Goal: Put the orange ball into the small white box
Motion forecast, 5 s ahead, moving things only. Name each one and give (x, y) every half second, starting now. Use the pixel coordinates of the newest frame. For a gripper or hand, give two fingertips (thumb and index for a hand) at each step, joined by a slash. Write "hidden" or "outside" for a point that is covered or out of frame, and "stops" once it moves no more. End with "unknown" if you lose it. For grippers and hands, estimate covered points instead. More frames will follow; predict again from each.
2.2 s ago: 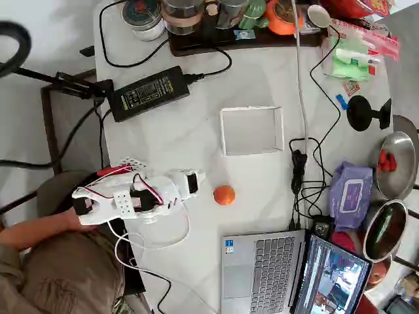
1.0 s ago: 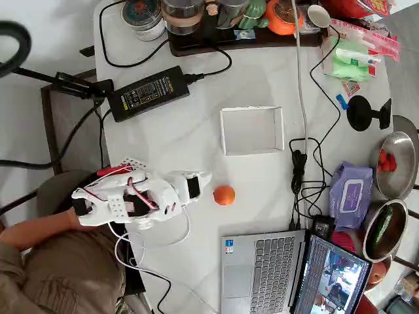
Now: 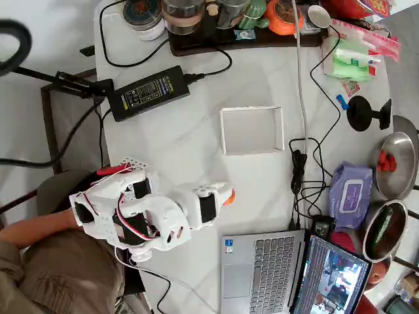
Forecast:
gripper: (232, 186)/(232, 186) (237, 202)/(237, 202) (235, 207)/(235, 207) (223, 199)/(223, 199) (220, 207)/(226, 209) (217, 206)/(235, 211) (211, 203)/(238, 209) (212, 203)/(244, 208) (214, 202)/(244, 208) (210, 197)/(239, 201) (208, 195)/(237, 199)

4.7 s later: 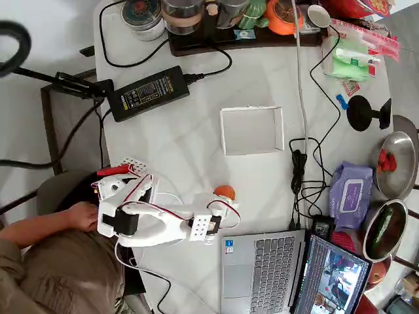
orange ball: (224, 195) (225, 195) (222, 194) (221, 194) (225, 195) (237, 198) (247, 175) (250, 149) (253, 133) (251, 127) (250, 125)
gripper: (209, 196)/(238, 200) (208, 194)/(237, 197) (212, 194)/(230, 196) (213, 194)/(225, 196) (217, 195)/(229, 196) (231, 205)/(244, 207) (242, 178)/(257, 177) (246, 151)/(260, 146) (252, 139)/(266, 134) (246, 133)/(259, 128) (244, 133)/(256, 128)

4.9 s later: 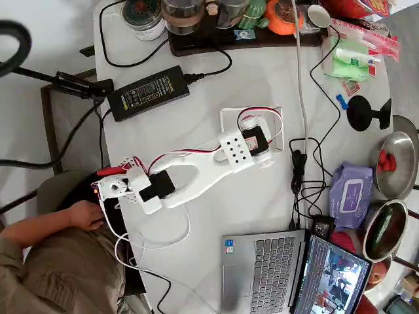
gripper: (244, 133)/(256, 128) (244, 133)/(268, 123) (247, 134)/(273, 124) (253, 141)/(286, 133) (246, 175)/(282, 176) (218, 183)/(251, 186) (201, 185)/(230, 188) (214, 178)/(243, 180) (205, 182)/(230, 182) (217, 192)/(242, 196) (205, 186)/(229, 187)

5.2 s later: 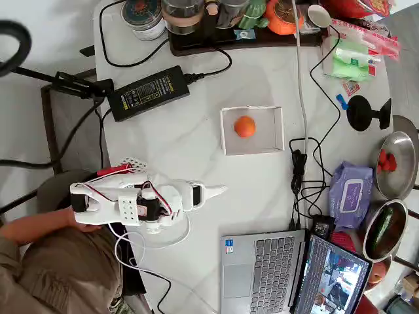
human hand on the left: (101, 227)/(106, 220) (101, 227)/(106, 220) (100, 227)/(106, 220) (100, 227)/(106, 220) (100, 227)/(106, 220) (100, 227)/(105, 220) outside outside (81, 215)/(89, 207) stops
human hand on the right: outside outside outside outside outside outside outside (113, 275)/(118, 274) (122, 277)/(130, 279) (126, 277)/(133, 279) (130, 277)/(136, 279)
gripper: (202, 185)/(226, 186) (201, 178)/(225, 177) (199, 176)/(222, 174) (199, 176)/(215, 175) (197, 175)/(197, 175) stops

